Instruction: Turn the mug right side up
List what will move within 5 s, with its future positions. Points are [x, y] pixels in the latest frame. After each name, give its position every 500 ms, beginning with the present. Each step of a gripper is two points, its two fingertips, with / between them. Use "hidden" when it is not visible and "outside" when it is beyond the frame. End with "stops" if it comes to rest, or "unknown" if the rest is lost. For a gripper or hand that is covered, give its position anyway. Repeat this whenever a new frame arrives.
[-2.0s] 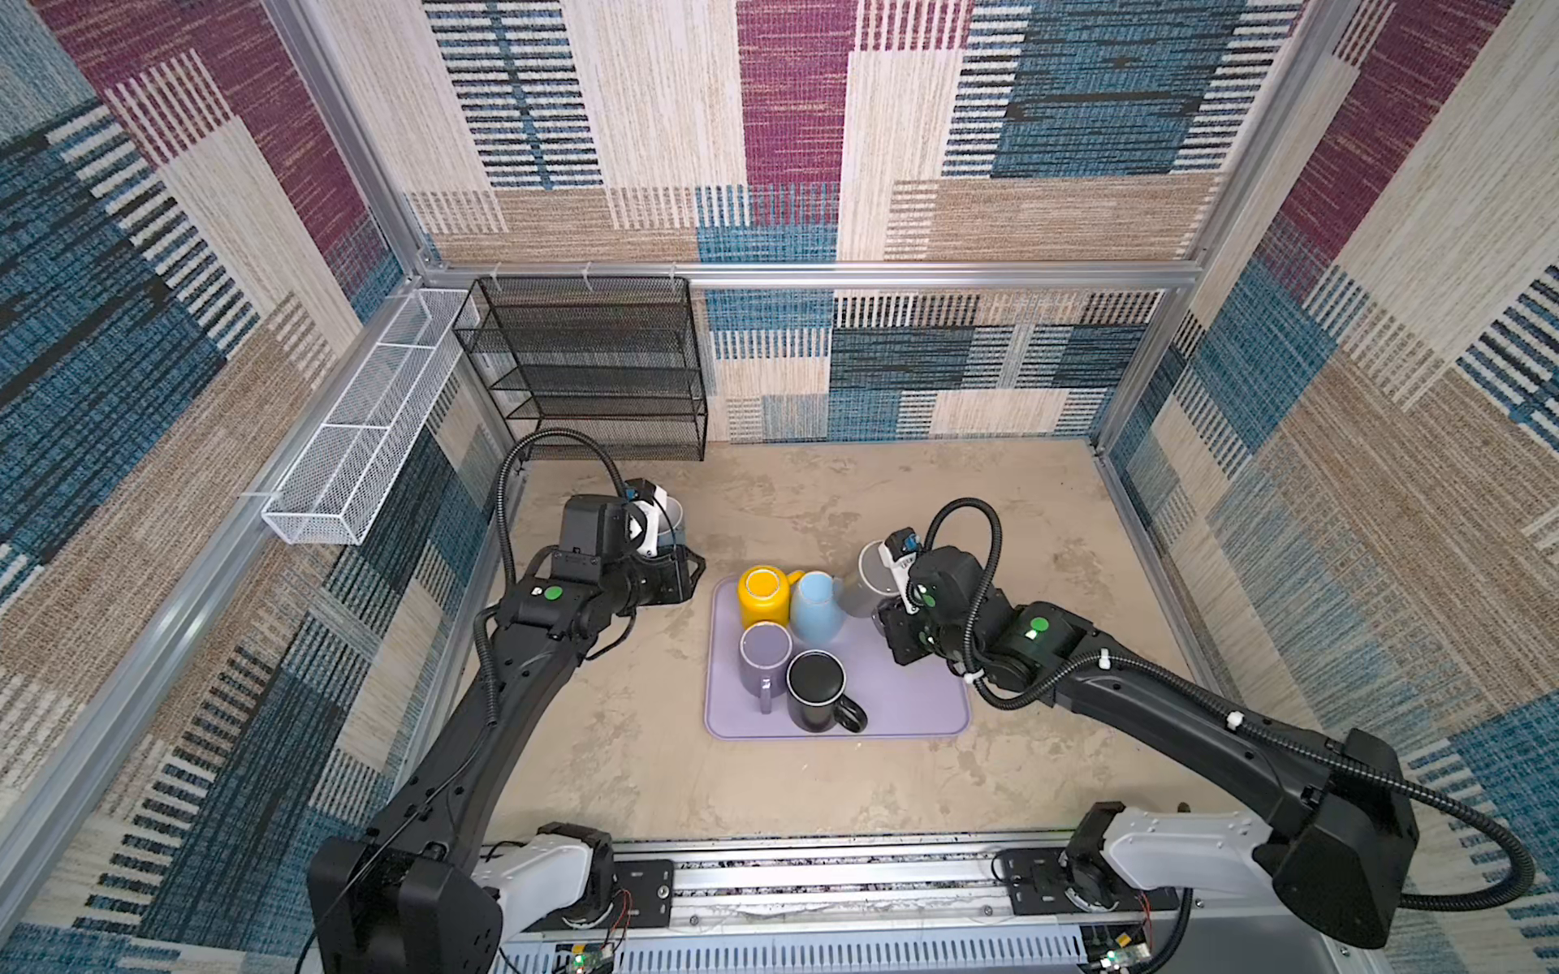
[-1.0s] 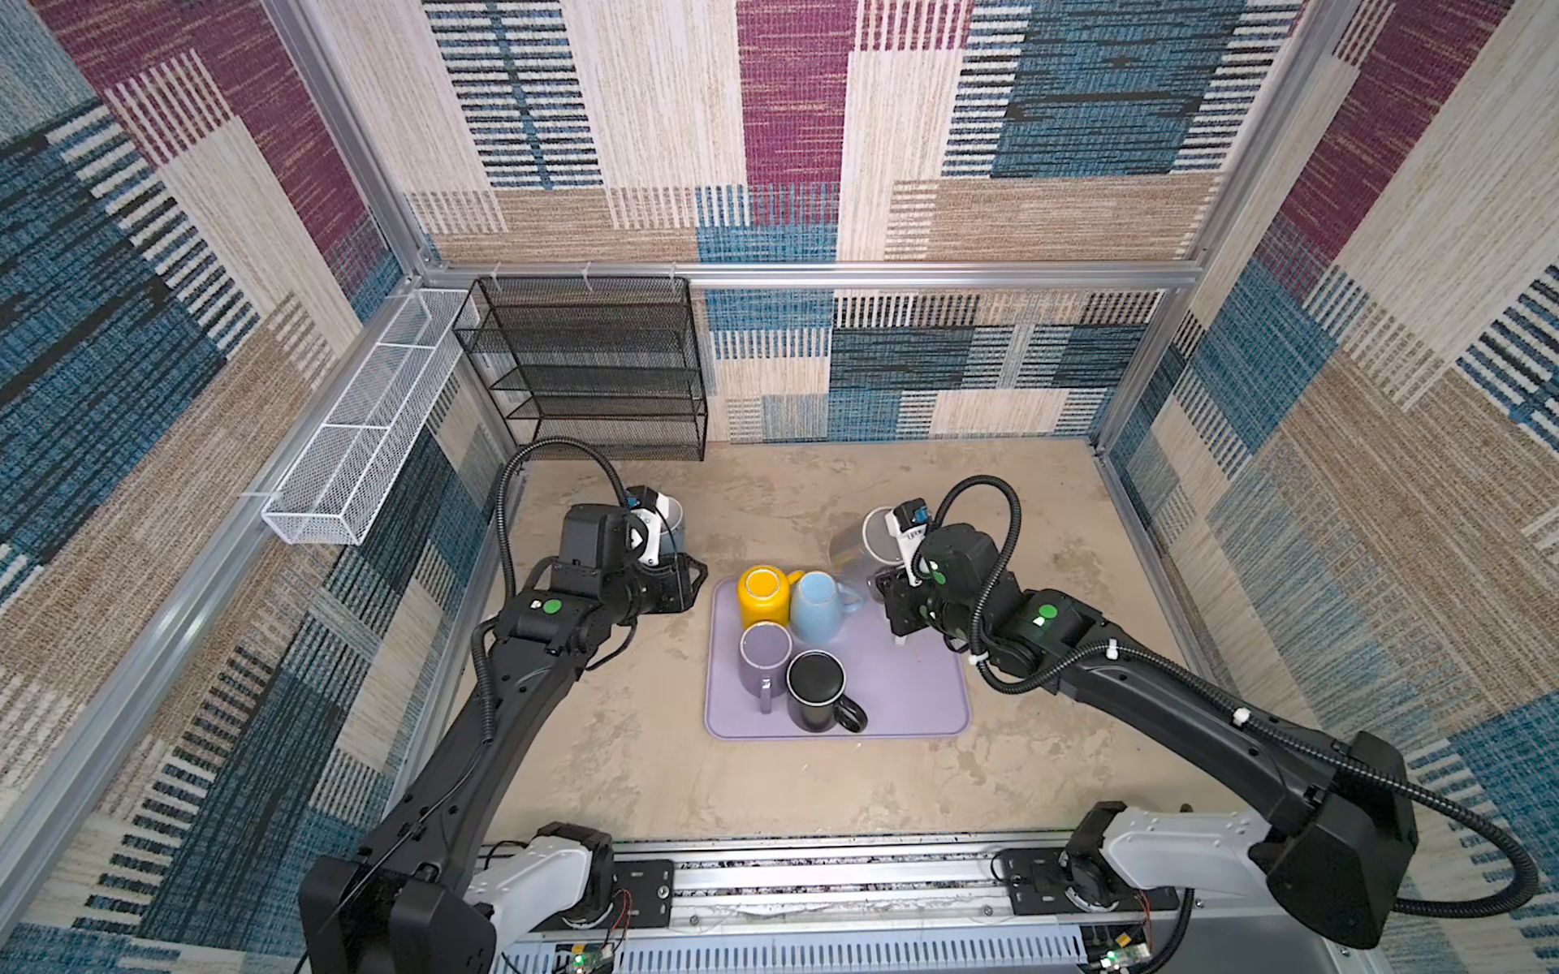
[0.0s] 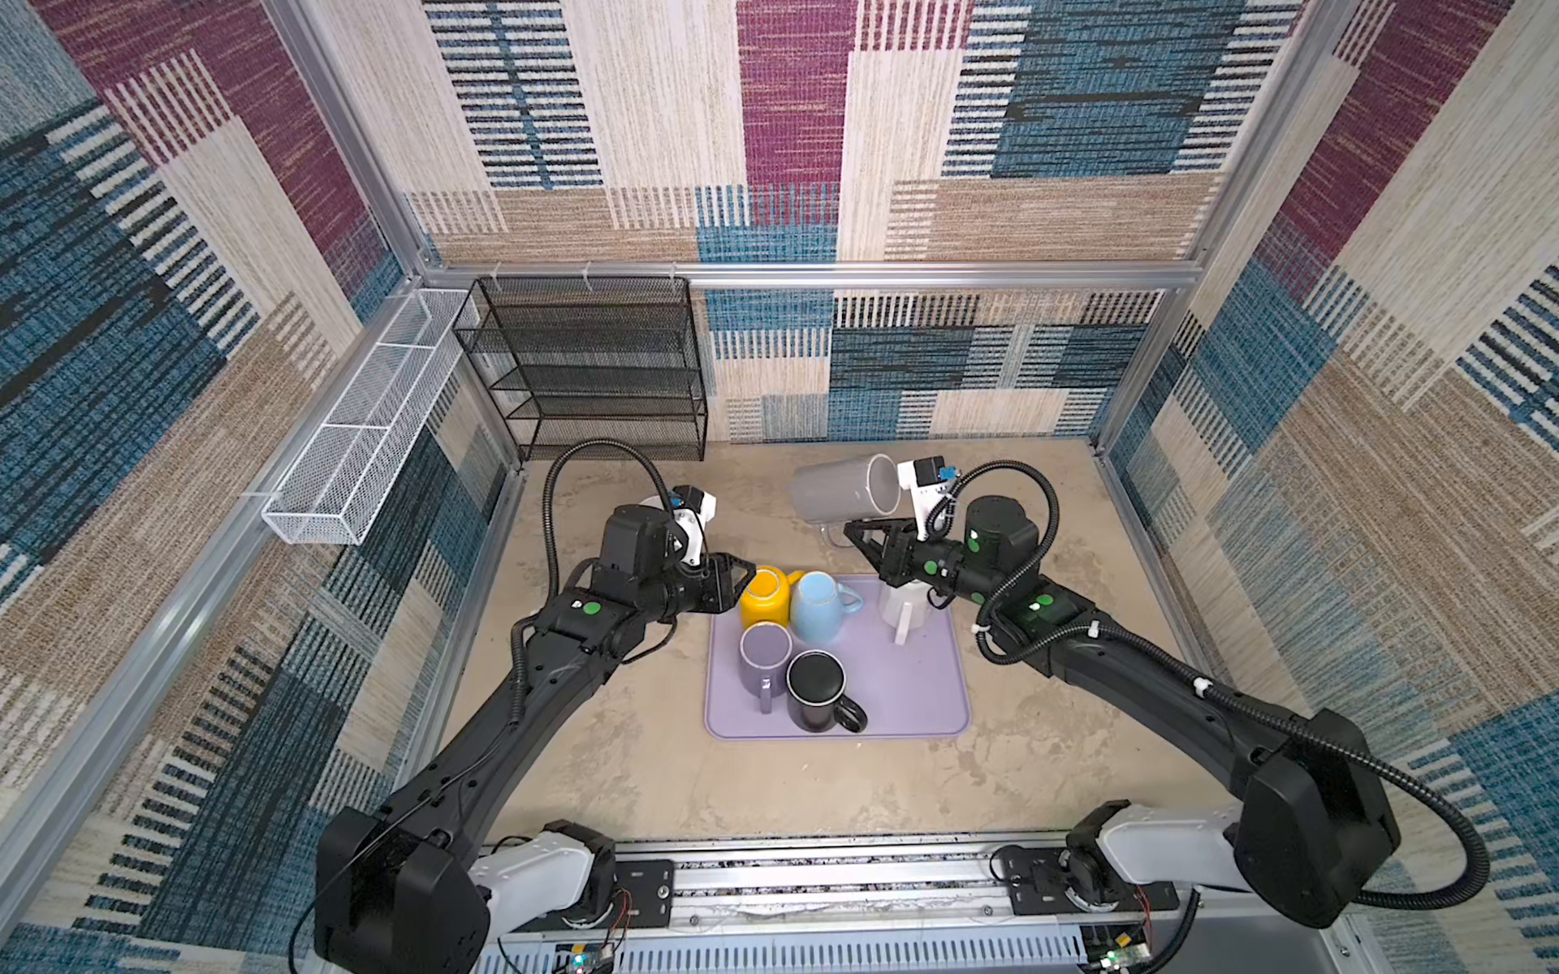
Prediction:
gray mug: [845, 492] [848, 494] [843, 502] [835, 506] [843, 504] [850, 497] [850, 489] [847, 490] [843, 491] [831, 489] [790, 484]
robot's left gripper: [733, 569]/[754, 569] [774, 577]/[792, 582] [795, 572]/[809, 582] [808, 556]/[819, 567] [821, 542]/[826, 552] [827, 537]/[828, 541] [828, 531]/[828, 533] [829, 533]/[829, 534] [825, 537]/[825, 538] [809, 531]/[811, 533] [775, 528]/[778, 528]
robot's right gripper: [846, 527]/[852, 525] [851, 537]/[855, 533] [848, 544]/[850, 539] [844, 549]/[844, 544] [846, 549]/[845, 544] [843, 545]/[841, 539] [841, 540]/[839, 534] [834, 551]/[832, 538] [841, 575]/[840, 544] [855, 585]/[863, 554] [853, 586]/[863, 558]

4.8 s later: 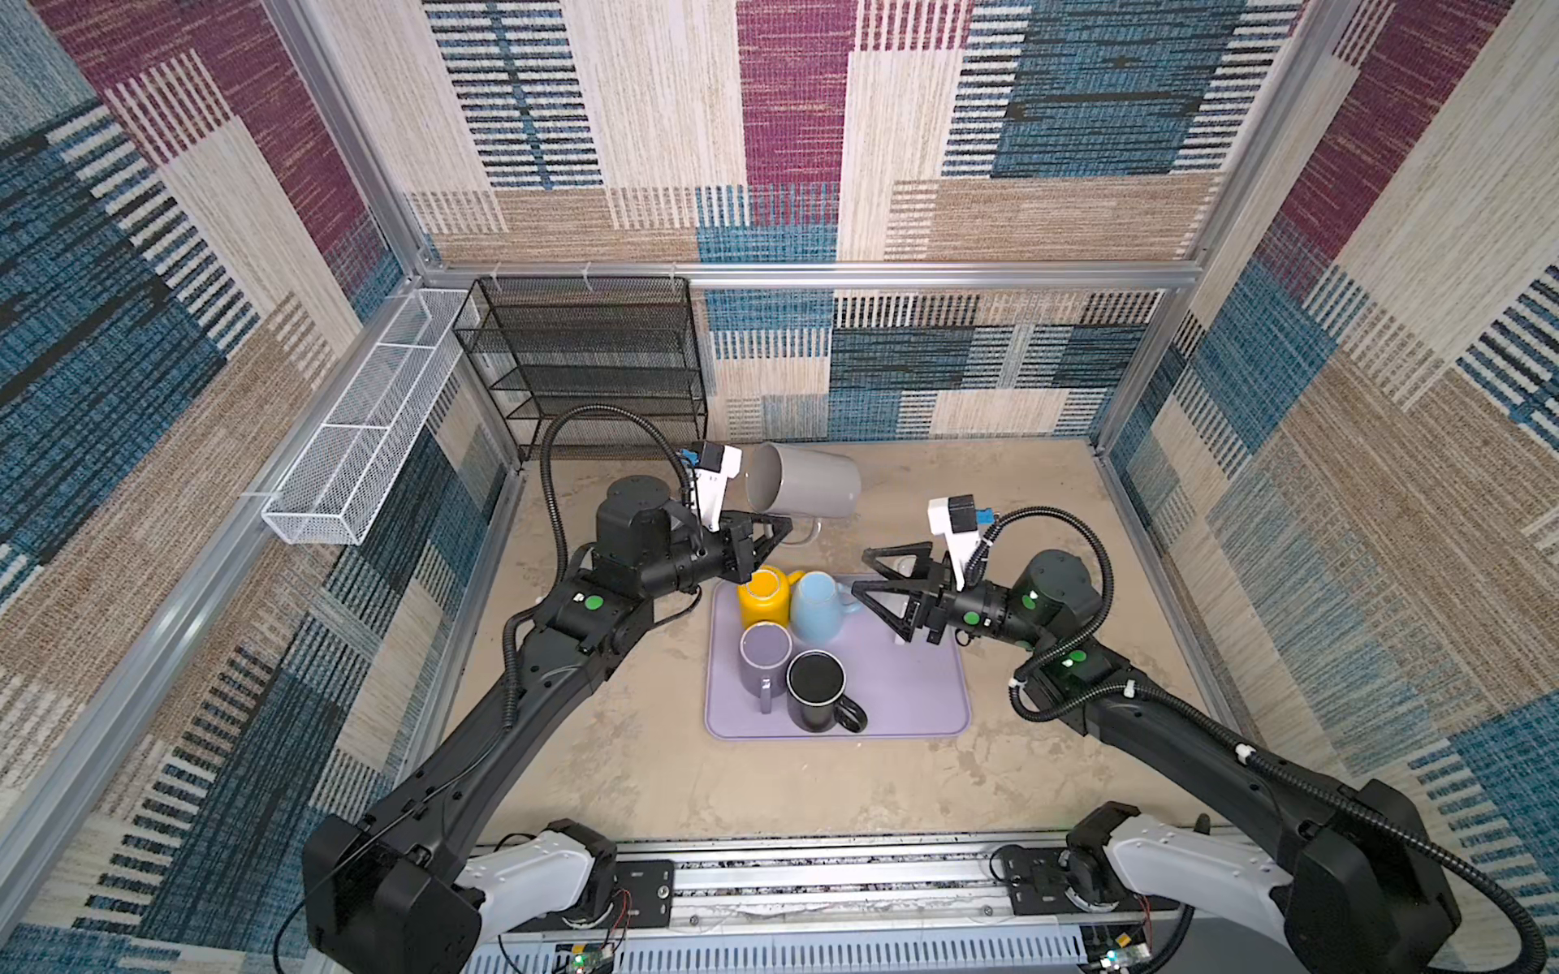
gray mug: [801, 482] [773, 488] [749, 495] hidden hidden hidden hidden hidden hidden hidden hidden
robot's left gripper: [786, 522]/[789, 523] [761, 526]/[764, 526] [740, 527]/[744, 527] [744, 532]/[747, 532] [729, 535]/[732, 535] [721, 537]/[724, 537] stops

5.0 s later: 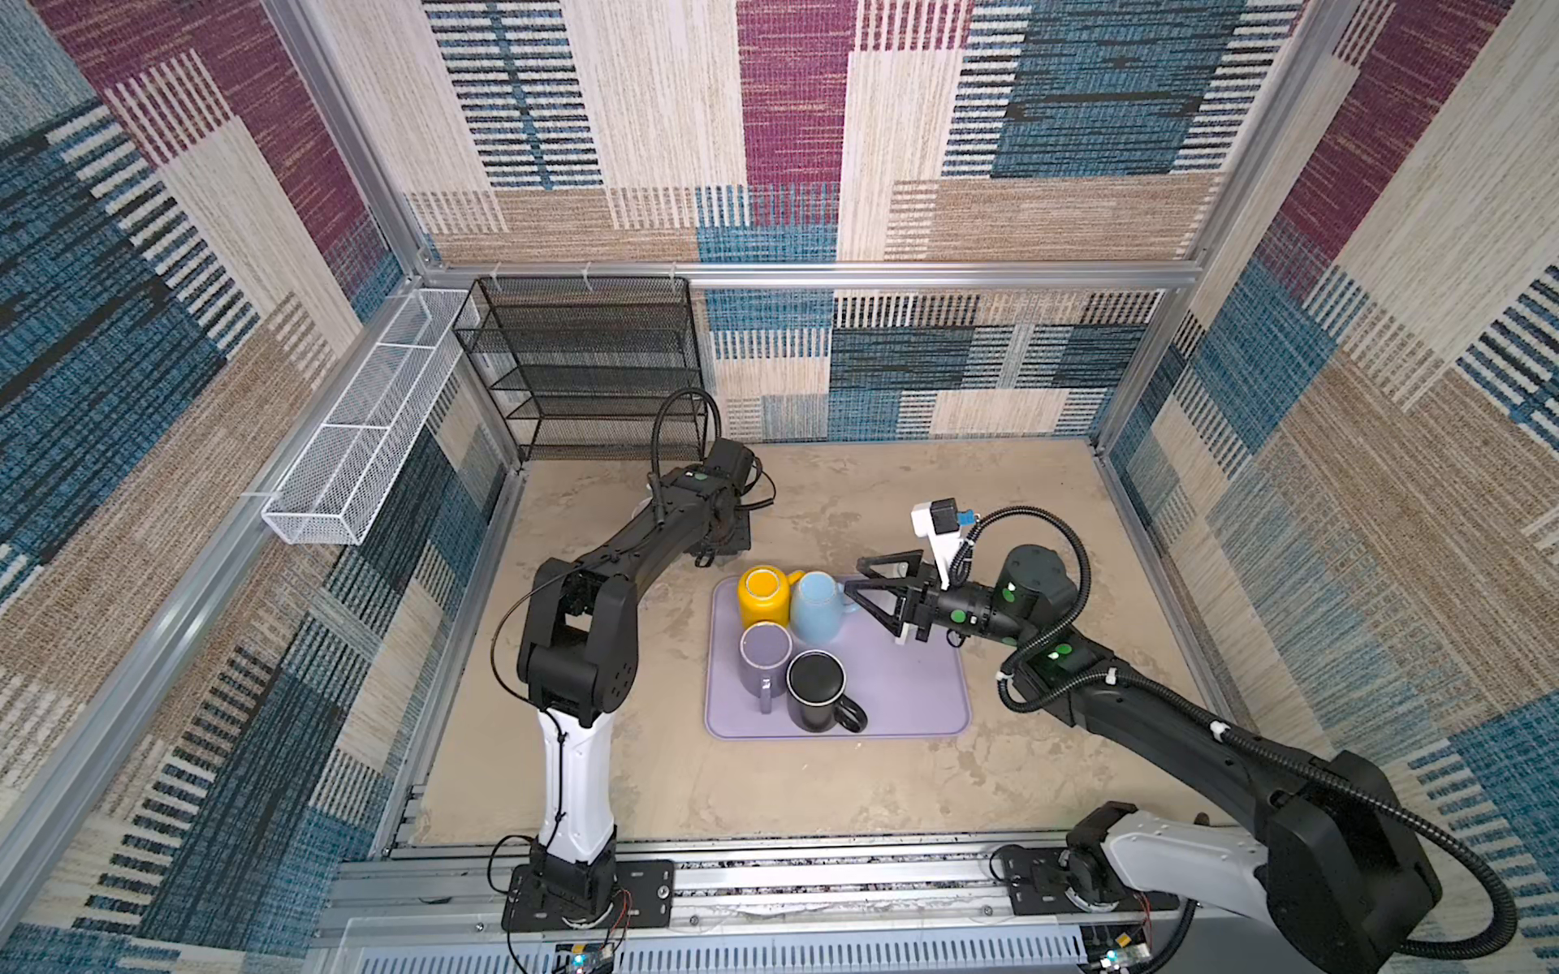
robot's left gripper: [714, 544]/[725, 543] [706, 540]/[730, 538] [702, 552]/[727, 550] [712, 572]/[736, 570] [733, 561]/[755, 562] [738, 563]/[757, 565] [741, 564]/[760, 566] [747, 566]/[766, 568] stops
robot's right gripper: [846, 587]/[858, 566] [848, 587]/[862, 565] [854, 585]/[871, 563] [861, 585]/[885, 568] [863, 577]/[899, 571] [878, 598]/[919, 600] [889, 612]/[924, 615] [898, 617]/[928, 619] [921, 627]/[948, 627] [912, 608]/[937, 606] [916, 614]/[933, 613]

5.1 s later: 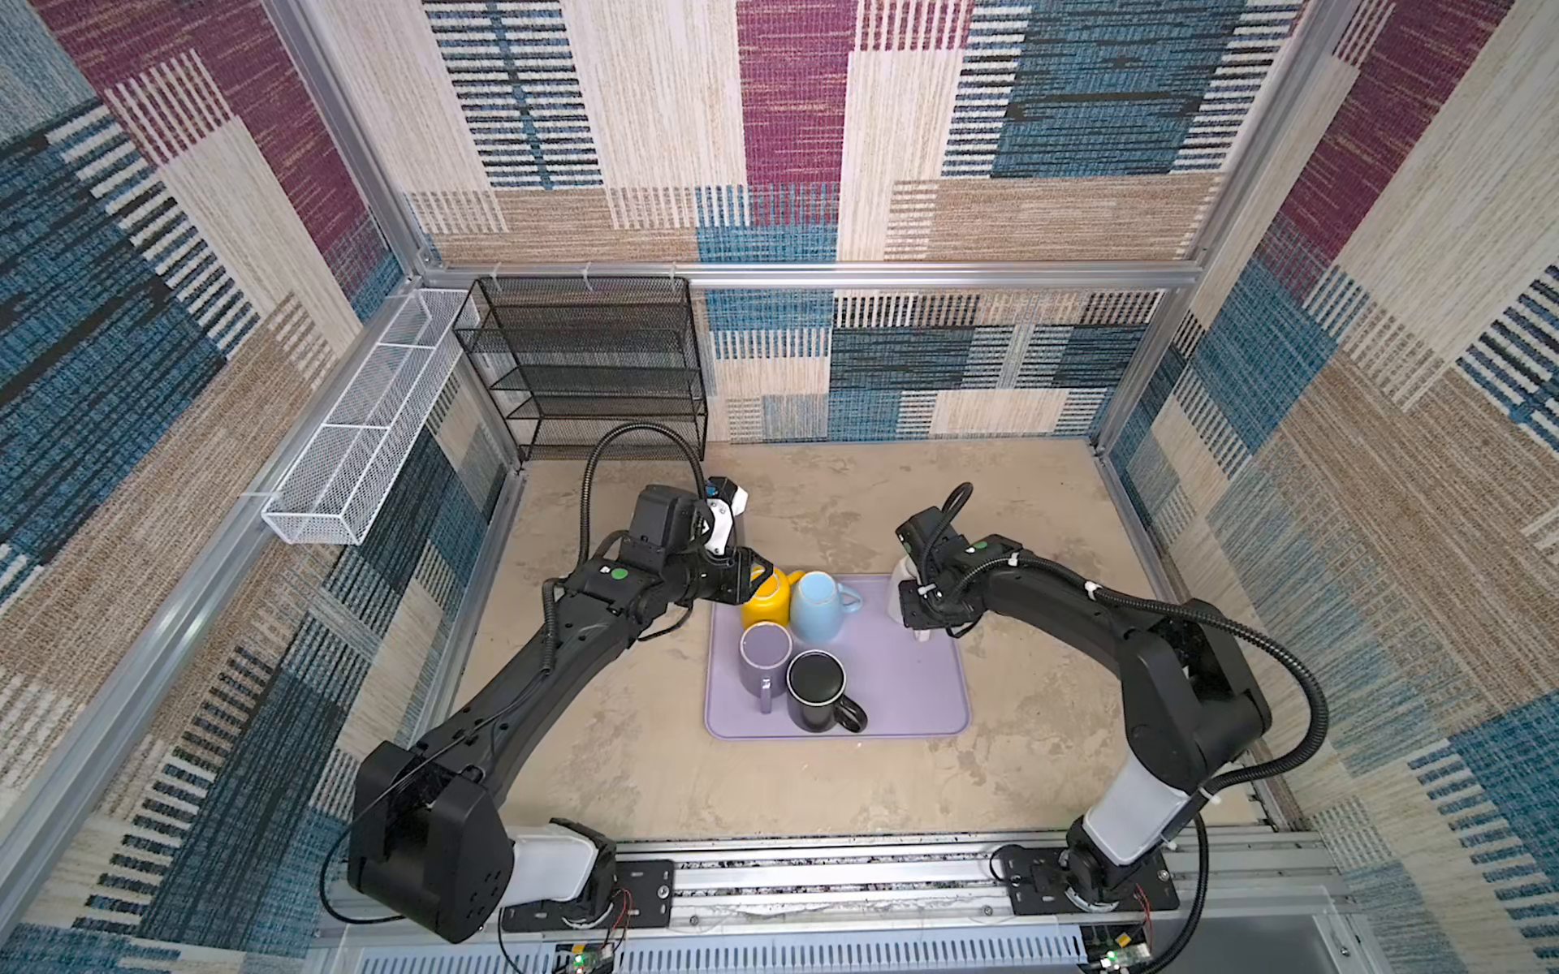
white mug: [916, 589] [916, 588] [914, 574] [901, 545] [881, 518] [866, 505] [854, 496] [847, 490] [844, 486] stops
robot's left gripper: [753, 566]/[772, 570] [753, 569]/[772, 572] [751, 568]/[771, 571] [751, 566]/[771, 569] [760, 560]/[780, 564] [784, 559]/[800, 567] [800, 550]/[812, 560] [811, 531]/[819, 541] [816, 524]/[820, 533] stops
robot's right gripper: [916, 615]/[933, 614] [920, 616]/[930, 615] [920, 605]/[930, 604] [906, 581]/[915, 579] [883, 554]/[890, 551] [866, 543]/[871, 538] [851, 535]/[854, 530] [842, 535]/[844, 529] [840, 530]/[841, 524] [830, 531]/[830, 525] [825, 530]/[825, 523]

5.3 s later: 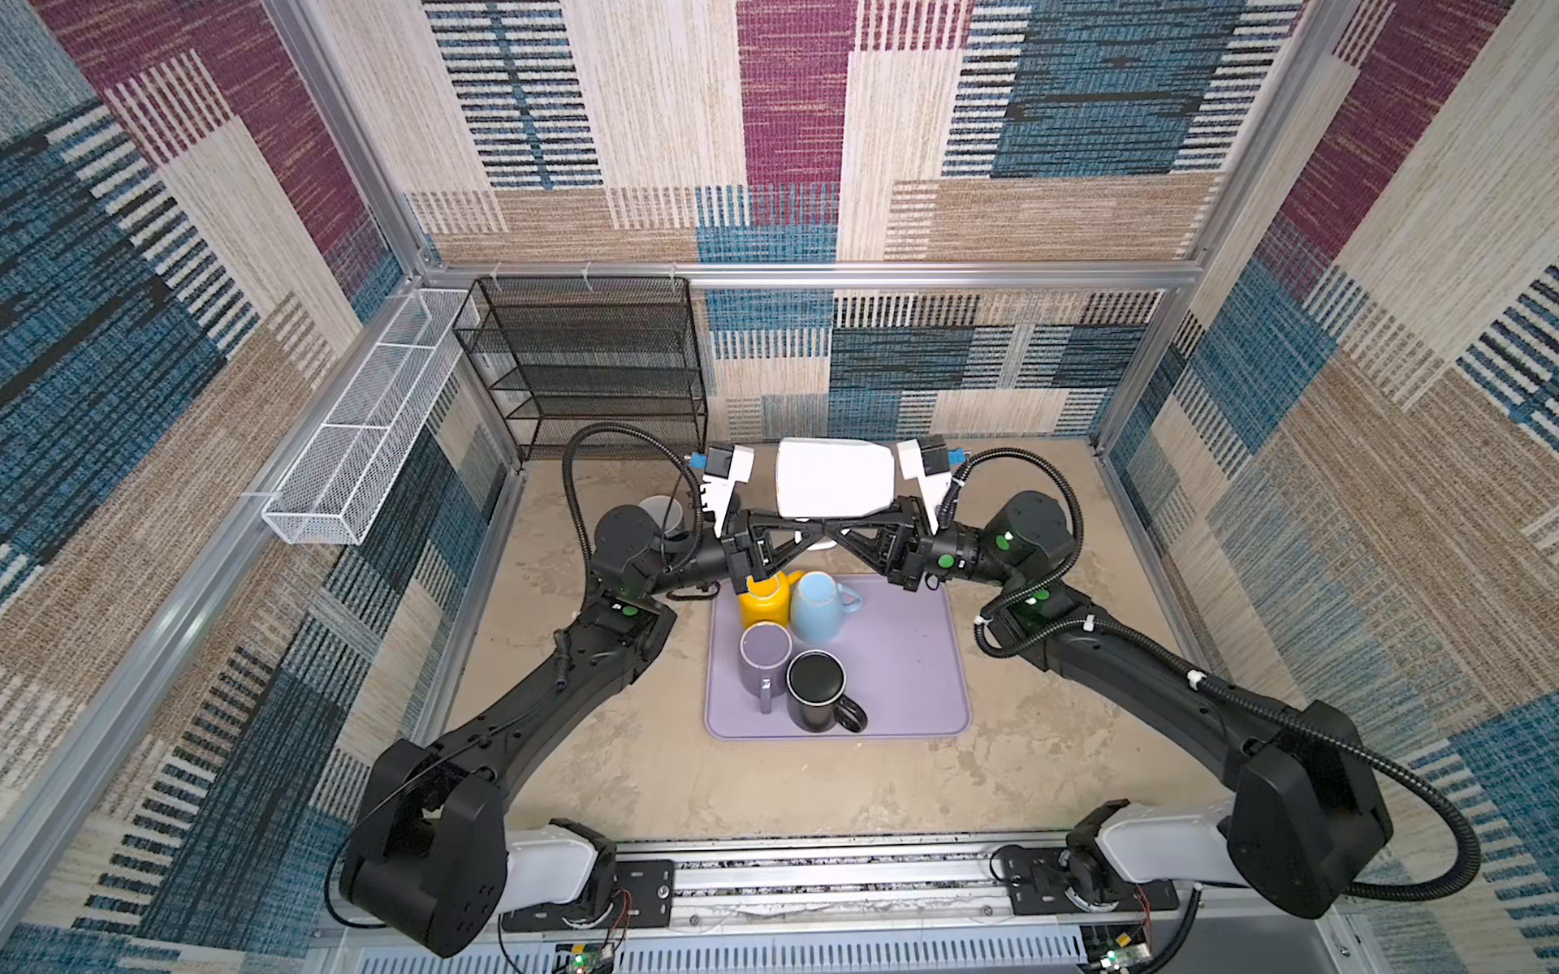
white mug: [835, 480] [837, 482] [835, 482] [833, 482] [831, 482] [827, 482] [826, 481] [826, 479] [823, 475] [806, 463] [792, 473]
robot's left gripper: [821, 527]/[822, 529] [817, 528]/[818, 530] [817, 529]/[817, 531] [817, 530]/[818, 532] [815, 522]/[817, 525] [816, 523]/[817, 525] [814, 524]/[815, 526] [813, 523]/[815, 526] [812, 515]/[814, 516] [802, 500]/[806, 500] [789, 502]/[794, 501]
robot's right gripper: [825, 530]/[825, 523] [826, 536]/[827, 525] [829, 531]/[830, 525] [826, 535]/[825, 529] [821, 533]/[821, 526] [813, 535]/[813, 528] [810, 546]/[809, 531] [822, 573]/[822, 548] [855, 573]/[861, 549] [874, 571]/[884, 549] [884, 574]/[895, 553]

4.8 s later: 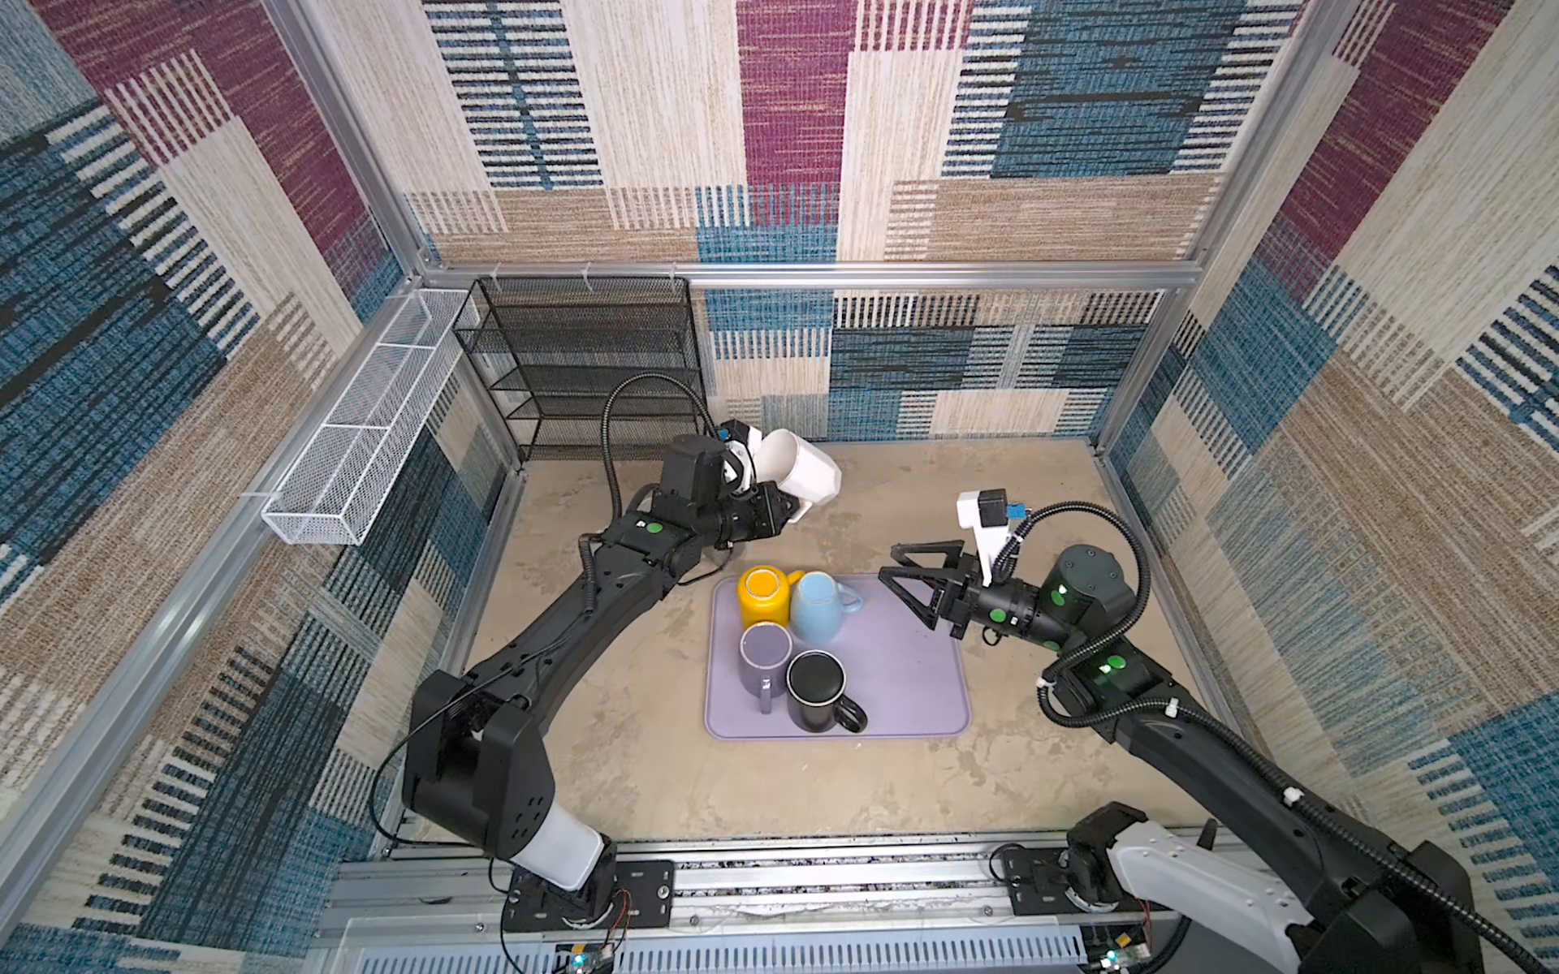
robot's left gripper: [794, 503]/[798, 502] [784, 504]/[788, 503] [779, 521]/[784, 521] [773, 528]/[778, 528] [774, 535]/[779, 535] stops

